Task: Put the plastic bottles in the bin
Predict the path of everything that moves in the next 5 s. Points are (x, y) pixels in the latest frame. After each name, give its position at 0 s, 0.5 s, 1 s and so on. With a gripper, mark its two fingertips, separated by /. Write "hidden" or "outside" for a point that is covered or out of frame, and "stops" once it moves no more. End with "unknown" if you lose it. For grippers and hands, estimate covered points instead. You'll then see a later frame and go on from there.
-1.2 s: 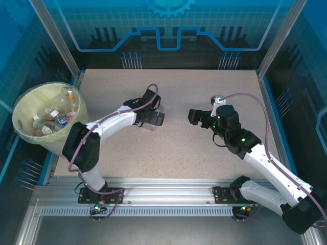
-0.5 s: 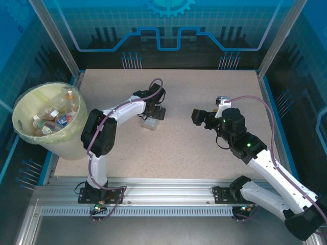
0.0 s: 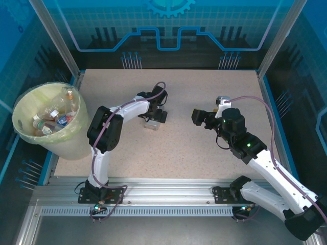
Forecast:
clear plastic bottle: (154, 116) (150, 113) (103, 104) (56, 94) (42, 98) (37, 107) (38, 118) (39, 123) stops
robot's left gripper: (145, 116)/(160, 120) (142, 113)/(156, 116) (108, 84)/(127, 86) (43, 82)/(66, 77) (26, 118)/(45, 106) (27, 108)/(48, 92) (73, 83)/(88, 71) (59, 81)/(73, 66) (56, 93)/(68, 77) (48, 80)/(62, 65) (116, 82)/(129, 80)
robot's right gripper: (196, 110)/(214, 110) (195, 110)/(213, 110) (189, 109)/(206, 109) (187, 109)/(204, 109) (183, 106)/(199, 106) (183, 106)/(200, 105) (184, 106)/(201, 106) (187, 104)/(205, 104) (188, 104)/(205, 105) (192, 106)/(209, 106) (205, 105)/(225, 107)

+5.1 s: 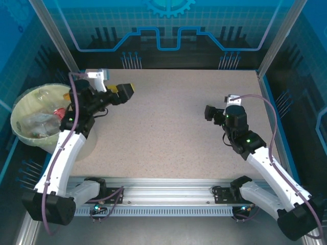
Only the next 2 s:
robot's left gripper: (119, 86)/(132, 85) (110, 110)/(127, 110) (107, 118)/(124, 117) (106, 113)/(123, 113) (105, 114)/(122, 113)
robot's right gripper: (211, 106)/(231, 108) (225, 119)/(243, 122) (214, 117)/(231, 116) stops

